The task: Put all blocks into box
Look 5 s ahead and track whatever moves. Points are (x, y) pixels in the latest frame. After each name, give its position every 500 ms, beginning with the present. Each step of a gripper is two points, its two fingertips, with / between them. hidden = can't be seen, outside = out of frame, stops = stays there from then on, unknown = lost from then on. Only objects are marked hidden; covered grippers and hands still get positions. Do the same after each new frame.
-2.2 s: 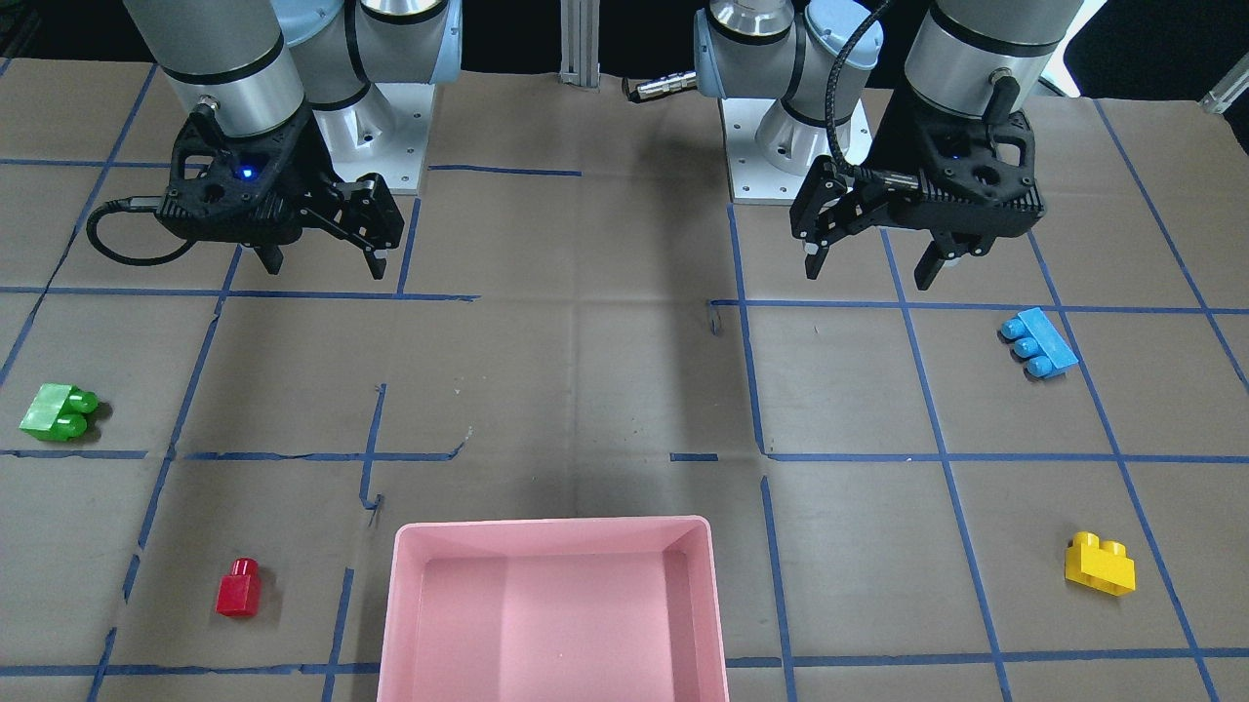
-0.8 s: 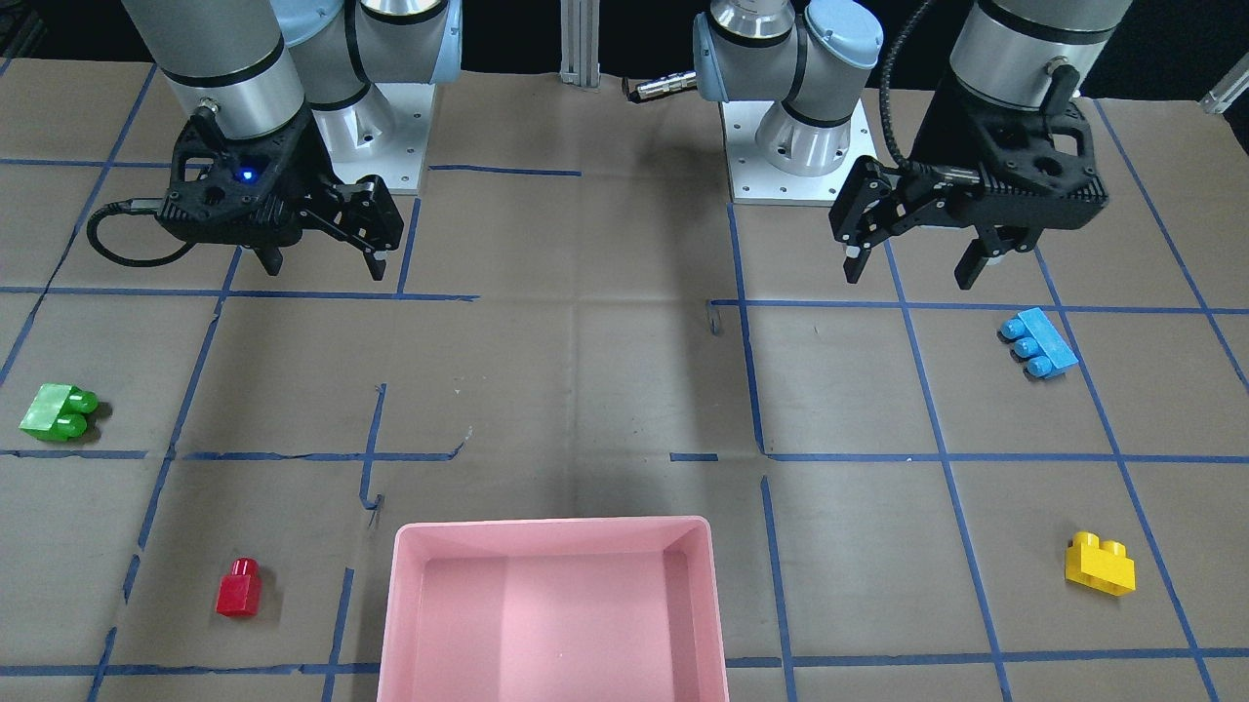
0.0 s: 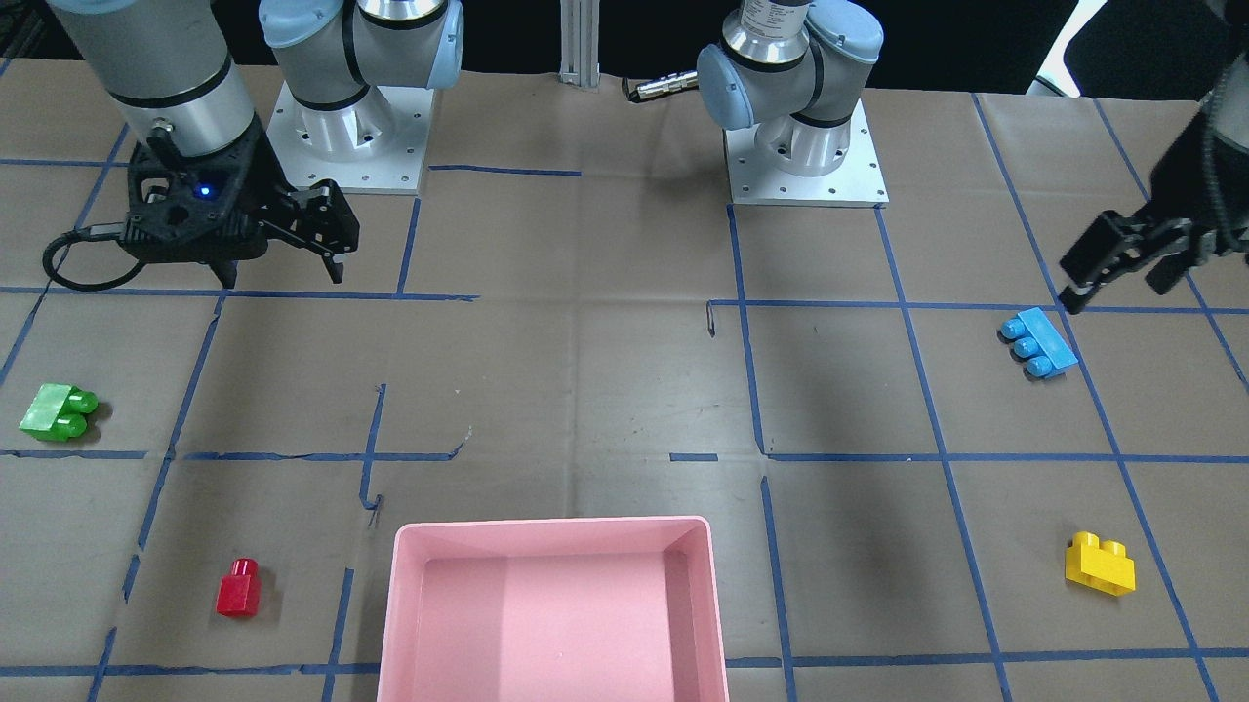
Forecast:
blue block: (1038, 343) (1038, 343) (1038, 343) (1038, 343) (1038, 343) (1038, 343) (1038, 343) (1038, 343) (1037, 344) (1046, 347) (1090, 353)
robot's left gripper: (1141, 291)/(1060, 309) (1206, 278)/(1147, 299) (1174, 274)/(1124, 293) (1107, 314)/(1061, 333) (1078, 344)/(1036, 363) (1074, 353)/(1033, 371) (1068, 355)/(1027, 373) (1062, 351)/(1023, 368) (1051, 349)/(1015, 365) (1042, 353)/(1017, 365) (1061, 356)/(1035, 367)
robot's right gripper: (336, 280)/(239, 284) (203, 281)/(98, 293) (60, 288)/outside (24, 345)/outside (49, 385)/outside (52, 399)/outside (59, 406)/outside (83, 403)/(13, 396) (88, 406)/(19, 400) (96, 410)/(29, 404) (95, 411)/(39, 407)

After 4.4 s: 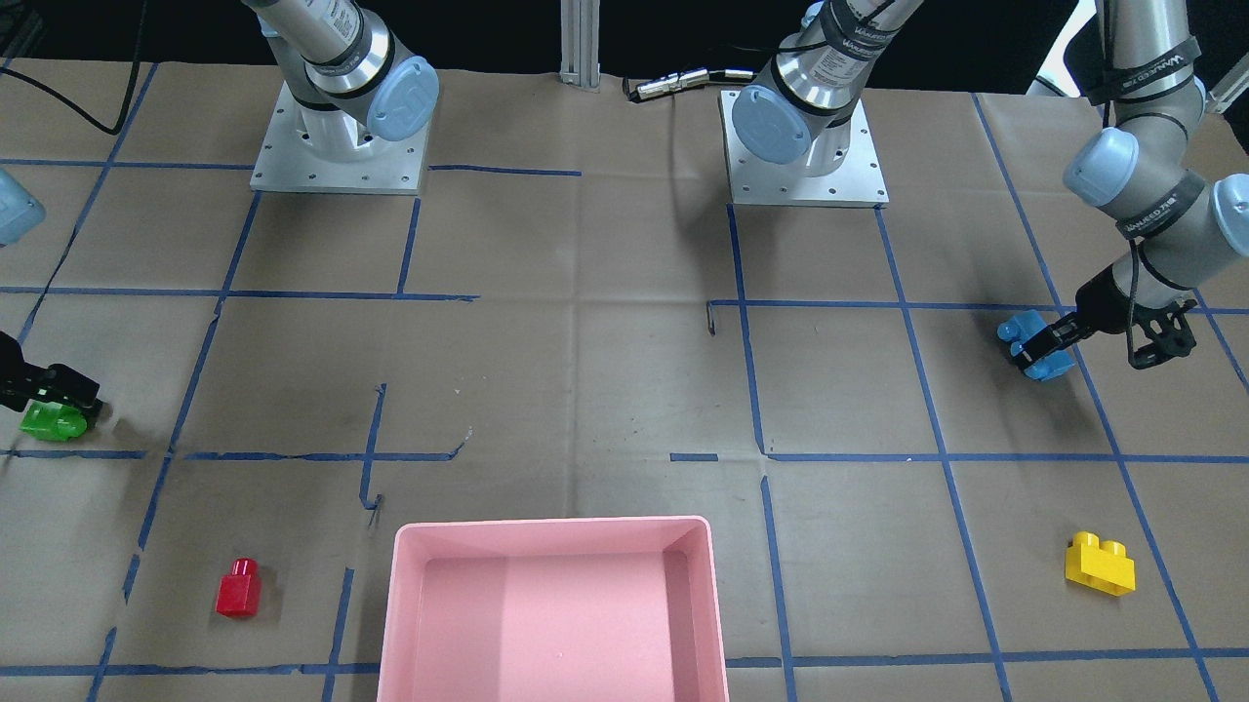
blue block: (1034, 345) (1078, 352) (1121, 358) (1098, 389) (926, 472) (753, 556) (666, 615) (630, 659) stops
green block: (57, 413) (49, 413) (42, 413) (33, 422) (20, 449) (7, 476) (89, 518) (227, 571) (349, 598) (446, 624) (478, 653)
robot's left gripper: (1044, 351)/(1016, 364) (1050, 355)/(1024, 367) (1107, 351)/(1079, 362) (1168, 406)/(1131, 414) (1085, 499)/(1027, 496) (801, 574)/(738, 570) (667, 644)/(608, 643) (673, 648)/(609, 648) (724, 616)/(624, 618) (933, 595)/(834, 609) (1148, 567)/(1065, 585)
robot's right gripper: (95, 409)/(26, 403) (96, 411)/(37, 406) (86, 410)/(42, 406) (48, 409)/outside outside outside (131, 507)/(67, 529) (273, 543)/(213, 577) (347, 555)/(289, 590) (513, 598)/(459, 633) (592, 625)/(527, 670)

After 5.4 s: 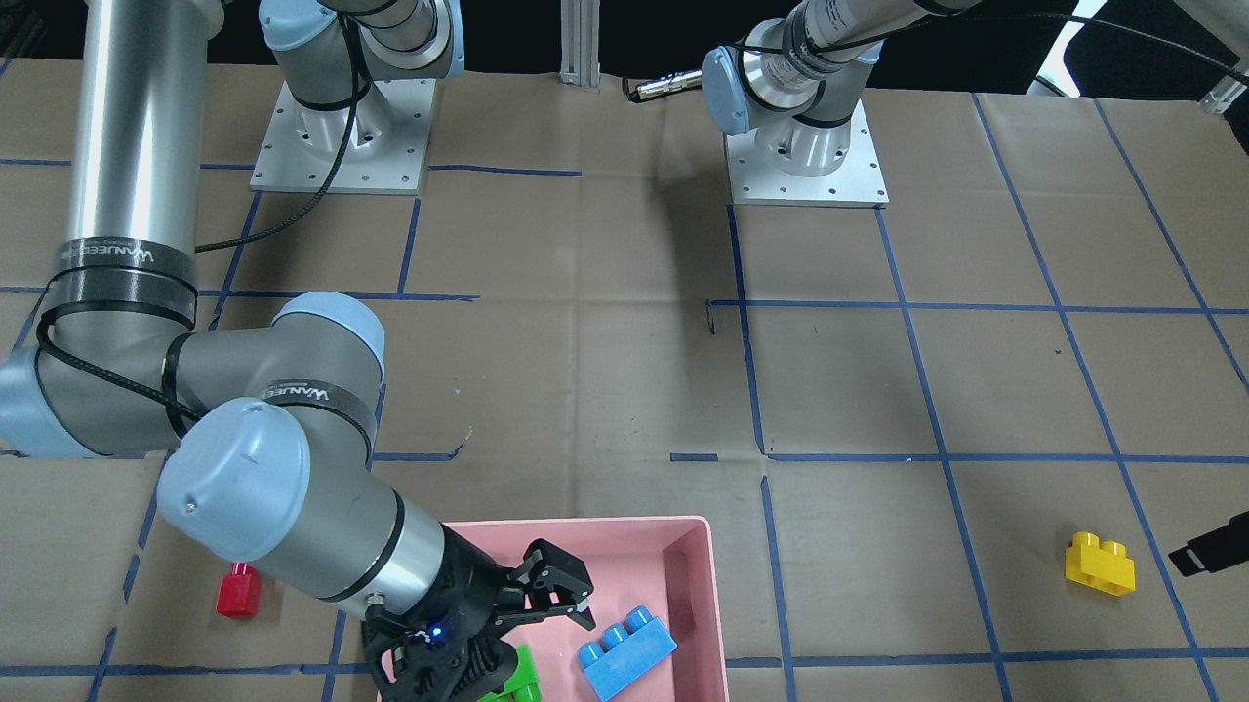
red block: (238, 589) (238, 589) (238, 589) (238, 589) (238, 589) (238, 589) (242, 589) (216, 589) (198, 539) (296, 553) (468, 608)
robot's left gripper: (1242, 538)/(1174, 566) (1223, 502)/(1202, 567) (1234, 431)/(1237, 502) (1217, 448)/(1227, 518) (1165, 510)/(1166, 582) (1114, 545)/(1107, 613) (1113, 540)/(1106, 607) (1105, 523)/(1098, 586) (1110, 522)/(1105, 584) (1108, 534)/(1104, 584) (1108, 545)/(1105, 578)
robot's right gripper: (584, 621)/(502, 676) (423, 639)/(320, 681) (261, 577)/(154, 595) (253, 558)/(159, 567) (269, 578)/(182, 586) (279, 586)/(200, 594) (266, 587)/(231, 590) (243, 585)/(210, 588) (211, 542)/(173, 546) (320, 516)/(285, 522) (495, 594)/(462, 600)

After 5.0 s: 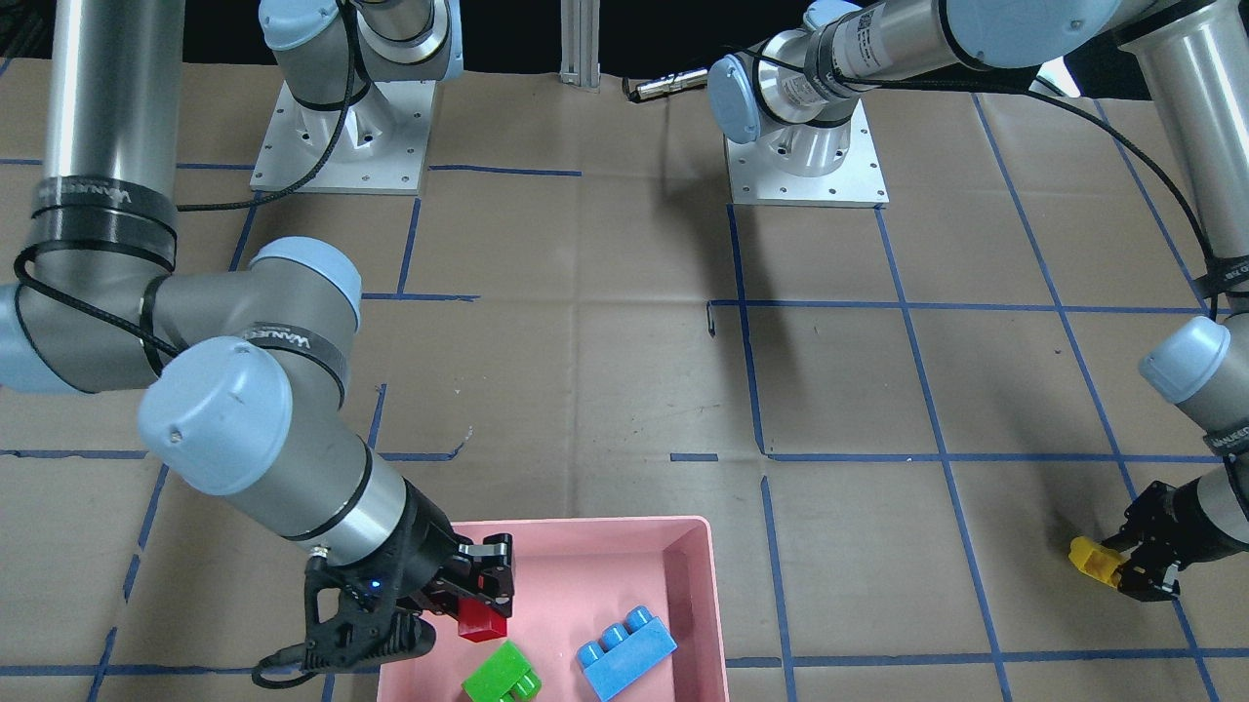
red block: (480, 612) hidden hidden hidden (548, 577) stops
yellow block: (1101, 562) (1108, 557) (1115, 553) (1132, 525) (1148, 455) (1112, 408) (994, 459) (828, 568) (732, 634) (680, 672) (642, 700)
robot's left gripper: (1108, 547)/(1106, 577) (1108, 558)/(1107, 576) (1113, 560)/(1113, 564) (1145, 535)/(1145, 539) (1159, 431)/(1157, 435) (1135, 361)/(1132, 363) (1027, 524)/(1022, 525) (845, 623)/(839, 624) (721, 640)/(715, 641) (689, 644)/(655, 654) (750, 631)/(660, 658)
robot's right gripper: (501, 600)/(468, 606) (552, 628)/(491, 643) (562, 623)/(473, 647) (536, 615)/(442, 642) (381, 540)/(276, 577) (304, 373)/(193, 405) (329, 273)/(230, 285) (343, 253)/(244, 253) (365, 241)/(266, 240) (362, 238)/(262, 237) (360, 224)/(258, 222)

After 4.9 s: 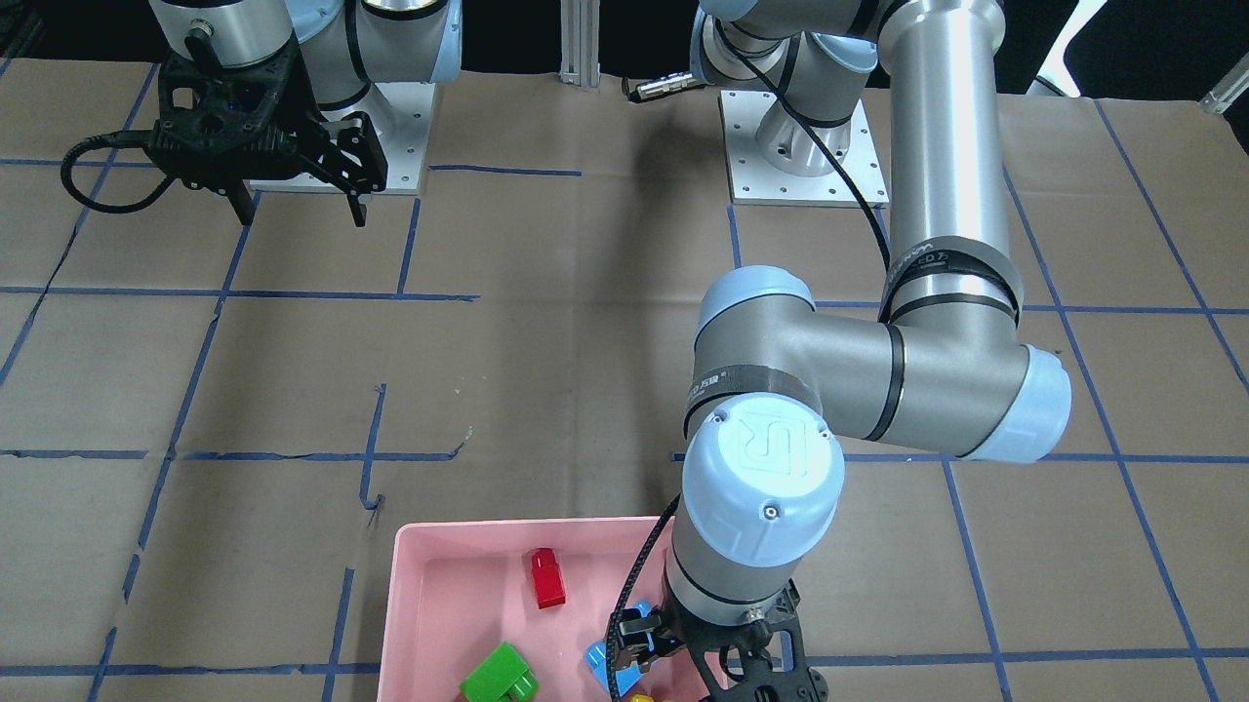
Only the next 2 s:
robot's left gripper: (730, 636)/(650, 659) (872, 578)/(769, 609) (954, 403)/(846, 415) (952, 317)/(854, 310) (920, 293)/(825, 277)

